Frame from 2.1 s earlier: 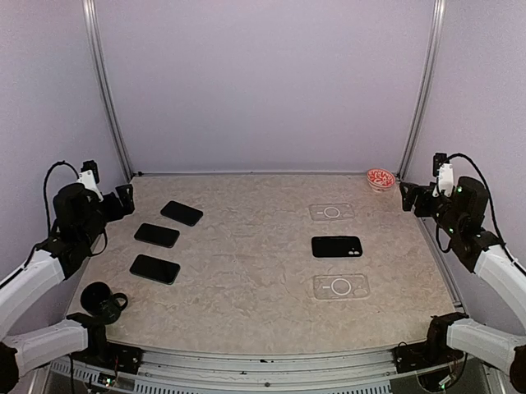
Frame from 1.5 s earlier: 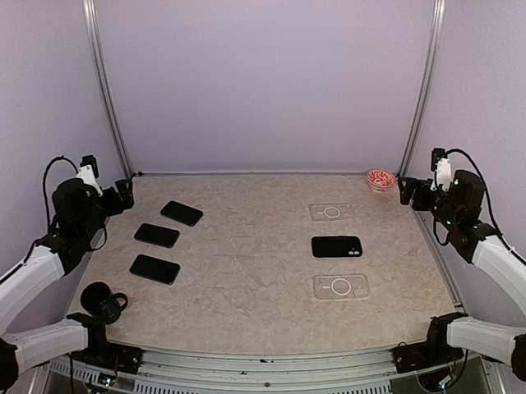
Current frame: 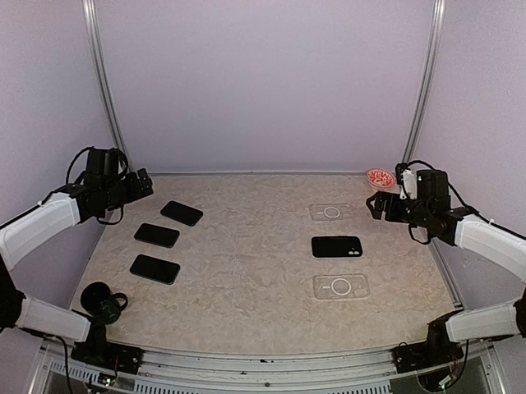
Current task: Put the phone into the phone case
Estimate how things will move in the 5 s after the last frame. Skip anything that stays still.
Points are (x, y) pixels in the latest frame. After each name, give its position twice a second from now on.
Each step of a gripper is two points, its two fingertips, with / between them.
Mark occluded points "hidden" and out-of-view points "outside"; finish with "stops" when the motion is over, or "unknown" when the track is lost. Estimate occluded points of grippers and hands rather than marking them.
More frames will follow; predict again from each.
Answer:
black phone case: (336, 246) (336, 246) (336, 246) (336, 246) (336, 246) (336, 246) (336, 247) (330, 250) (289, 256) (260, 263) (253, 273)
robot's left gripper: (122, 194)/(150, 182) (144, 198)/(170, 182) (160, 207)/(187, 193) (164, 210)/(191, 197) (163, 211)/(189, 198) (164, 213)/(191, 201) (164, 213)/(192, 202) (164, 217)/(193, 206) (164, 217)/(192, 206) (151, 209)/(178, 196) (146, 219)/(173, 204)
robot's right gripper: (367, 201)/(393, 205) (367, 207)/(394, 209) (359, 222)/(385, 225) (351, 234)/(376, 238) (348, 240)/(371, 243) (350, 237)/(366, 239) (352, 243)/(364, 244) (355, 243)/(355, 243) (316, 227)/(316, 227) (265, 242)/(265, 242) (250, 250)/(250, 250)

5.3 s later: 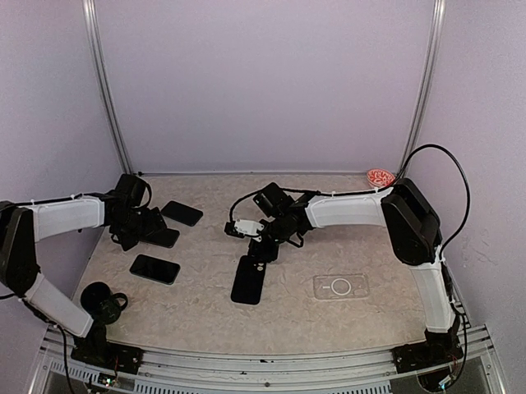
black smartphone: (155, 269) (155, 269) (155, 269) (160, 270) (176, 271) (193, 274) stops
robot's left gripper: (136, 242)/(162, 226) (129, 258)/(155, 242) (127, 269)/(151, 252) (135, 265)/(158, 248) (153, 264)/(177, 247) (168, 266)/(193, 249) (157, 264)/(181, 246) (144, 253)/(167, 233) stops
robot's right gripper: (248, 261)/(251, 249) (240, 258)/(247, 240) (227, 266)/(233, 244) (227, 268)/(233, 247) (226, 271)/(233, 246) (212, 288)/(222, 258) (201, 284)/(216, 258) (194, 286)/(210, 260) (195, 290)/(211, 265) (195, 289)/(208, 269) (195, 288)/(207, 269)

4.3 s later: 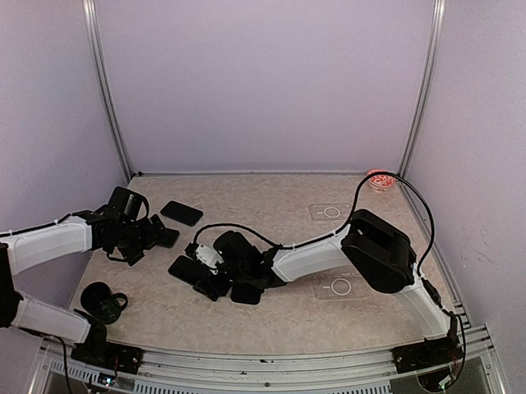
black smartphone: (194, 273) (193, 274) (195, 270) (197, 266) (202, 264) (206, 262) (207, 261) (208, 259) (209, 258) (212, 246) (218, 224)
robot's left gripper: (143, 253)/(167, 233) (143, 253)/(167, 233) (146, 262)/(169, 243) (156, 268)/(177, 249) (170, 253)/(186, 235) (185, 244)/(193, 230) (194, 247)/(200, 236) (197, 249)/(201, 243) (201, 246)/(202, 244) (197, 228)/(197, 226) (202, 208)/(202, 207)
robot's right gripper: (195, 289)/(209, 267) (195, 289)/(207, 269) (198, 287)/(209, 267) (198, 280)/(210, 259) (205, 280)/(217, 258) (212, 280)/(222, 256) (213, 278)/(223, 254) (213, 277)/(224, 253) (215, 277)/(227, 250) (238, 233)/(254, 216) (248, 228)/(253, 224)

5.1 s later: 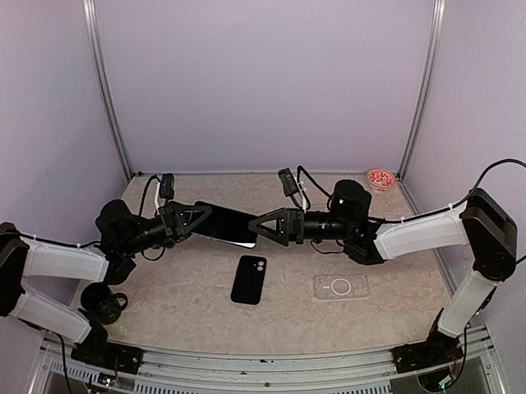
black smartphone: (224, 224) (245, 212) (254, 214) (256, 215) (260, 218) (281, 231) (298, 249) (296, 254) (282, 246) (268, 238) (261, 231)
robot's left gripper: (211, 210)/(211, 209) (231, 199)/(230, 198) (239, 202)/(239, 201) (240, 201)/(240, 200) (239, 203)/(239, 196) (221, 220)/(233, 208) (218, 256)/(238, 247) (229, 279)/(250, 272) (231, 280)/(253, 274) (234, 280)/(255, 272) (235, 276)/(256, 268)
robot's right gripper: (250, 225)/(253, 222) (257, 220)/(256, 221) (258, 220)/(258, 221) (259, 220)/(259, 220) (260, 220)/(261, 220) (278, 233)/(279, 233) (296, 253)/(297, 253) (292, 258)/(293, 258) (278, 252)/(279, 252) (262, 243)/(263, 243) (255, 234)/(256, 234)

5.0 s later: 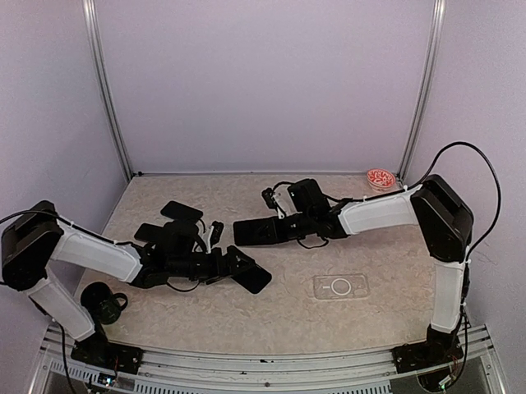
black smartphone: (261, 231) (276, 245) (288, 260) (291, 251) (285, 244) (270, 243) (261, 248) (257, 258) (255, 262) stops
robot's left gripper: (233, 270)/(253, 263) (218, 241)/(238, 229) (223, 253)/(243, 241) (227, 261)/(247, 250) (224, 258)/(242, 246) (214, 245)/(232, 232) (219, 251)/(235, 238) (222, 254)/(238, 241) (226, 259)/(241, 246) stops
robot's right gripper: (257, 235)/(258, 234) (277, 245)/(278, 245) (286, 264)/(287, 264) (290, 258)/(291, 257) (281, 246)/(282, 246) (265, 244)/(266, 244) (259, 253)/(260, 254) (256, 261)/(257, 262) (255, 264)/(256, 265) stops

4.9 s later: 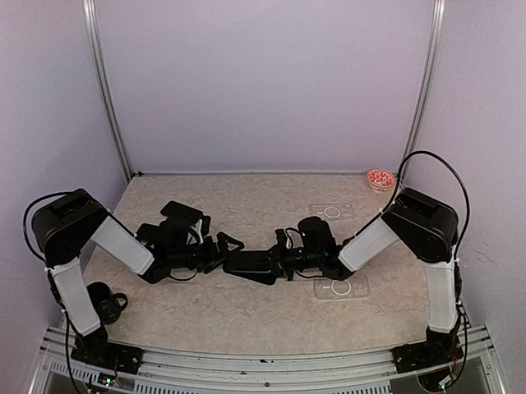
black phone case: (251, 268) (251, 267) (251, 265) (251, 263) (250, 262) (249, 261) (249, 260) (249, 259) (248, 258) (248, 258) (248, 253)
black smartphone: (253, 262) (252, 261) (253, 259) (253, 257) (251, 255) (250, 254) (250, 253) (250, 252) (250, 252) (250, 252) (248, 247)
robot's left gripper: (227, 259)/(243, 246) (226, 259)/(241, 246) (219, 254)/(235, 241) (224, 262)/(237, 248) (232, 260)/(240, 248) (234, 259)/(241, 249) (235, 258)/(239, 252) (236, 257)/(238, 253) (238, 255)/(238, 254) (237, 254)/(238, 252) (234, 248)/(234, 247)
robot's right gripper: (252, 264)/(253, 265) (252, 264)/(252, 265) (256, 264)/(256, 265) (255, 257)/(255, 258) (254, 258)/(254, 259) (253, 259)/(254, 259) (252, 258)/(252, 258) (253, 257)/(253, 257) (253, 256)/(254, 259) (252, 253)/(254, 258) (258, 247)/(263, 253)

